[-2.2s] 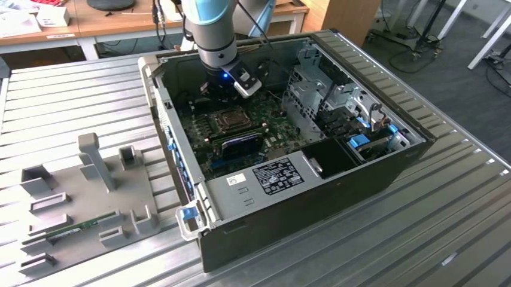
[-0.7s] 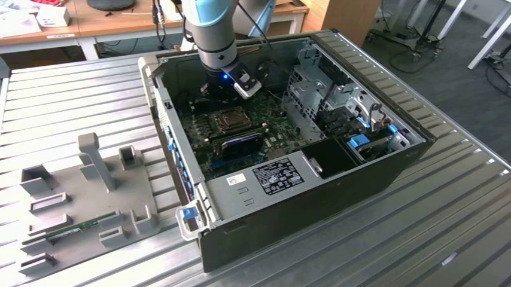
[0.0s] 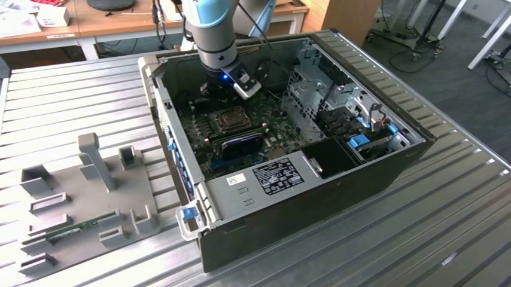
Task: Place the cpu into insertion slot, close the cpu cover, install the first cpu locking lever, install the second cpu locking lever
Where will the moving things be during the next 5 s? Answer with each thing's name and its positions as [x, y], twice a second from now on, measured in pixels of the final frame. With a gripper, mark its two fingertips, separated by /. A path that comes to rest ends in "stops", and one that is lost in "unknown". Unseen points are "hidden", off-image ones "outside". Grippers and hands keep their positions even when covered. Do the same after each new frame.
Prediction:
gripper: [231, 105]/[231, 105] [231, 104]/[231, 104] [231, 104]/[231, 104] [231, 103]/[231, 103] [231, 101]/[231, 101] [231, 100]/[231, 100] [231, 97]/[231, 97] [231, 92]/[231, 92] [231, 91]/[231, 91] [229, 92]/[229, 92] [228, 94]/[228, 94]

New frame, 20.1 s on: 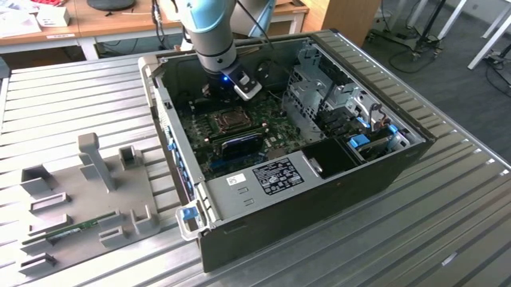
gripper: [234, 104]/[234, 104] [234, 102]/[234, 102] [234, 99]/[234, 99] [234, 97]/[234, 97] [234, 98]/[233, 98] [229, 101]/[229, 101] [226, 106]/[226, 106] [224, 111]/[224, 111] stops

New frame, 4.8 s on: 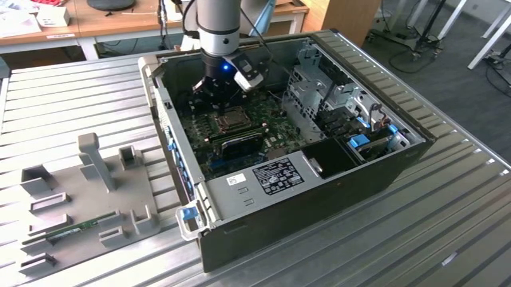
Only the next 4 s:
gripper: [222, 114]/[222, 114] [223, 114]/[223, 114] [226, 113]/[226, 113] [229, 112]/[229, 112] [229, 111]/[229, 111] [229, 109]/[229, 109] [231, 108]/[231, 108] [233, 108]/[232, 108] [234, 111]/[234, 111]

